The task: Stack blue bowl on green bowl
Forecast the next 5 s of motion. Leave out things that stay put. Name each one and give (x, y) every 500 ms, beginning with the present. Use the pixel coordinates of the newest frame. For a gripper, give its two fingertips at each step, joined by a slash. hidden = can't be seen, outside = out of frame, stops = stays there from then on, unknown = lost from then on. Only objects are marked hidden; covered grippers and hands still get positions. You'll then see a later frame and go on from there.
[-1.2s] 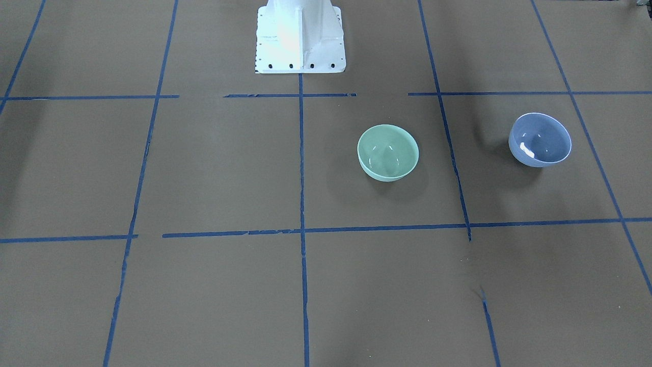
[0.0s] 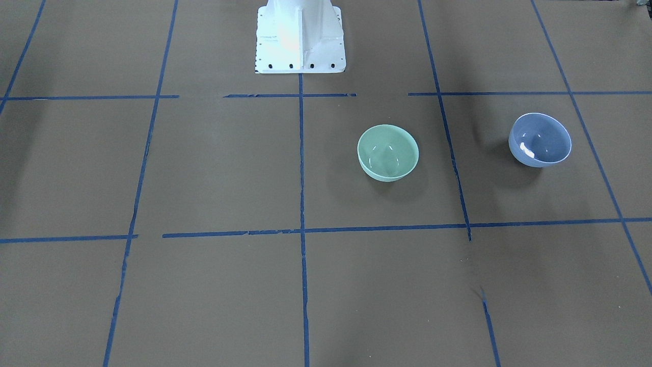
blue bowl: (540, 140) (540, 140) (540, 140) (540, 140) (538, 138) (518, 136) (463, 131) (424, 135) (394, 144) stops
robot's left gripper: outside (631, 136)/(596, 132) (585, 140)/(555, 137) (577, 142)/(552, 139) (564, 143)/(562, 143) (559, 133)/(558, 133) (500, 127)/(499, 127) (431, 131)/(429, 131) (417, 138)/(416, 138) stops

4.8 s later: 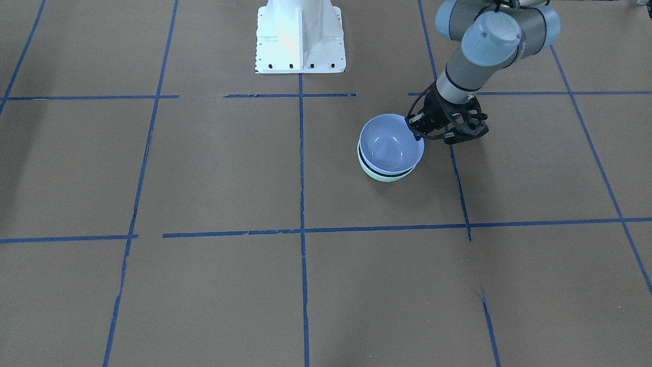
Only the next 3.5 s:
robot's left gripper: (418, 137)/(417, 138) (424, 136)/(409, 140) (457, 133)/(423, 135) (571, 141)/(532, 135) outside/(636, 117) outside stops

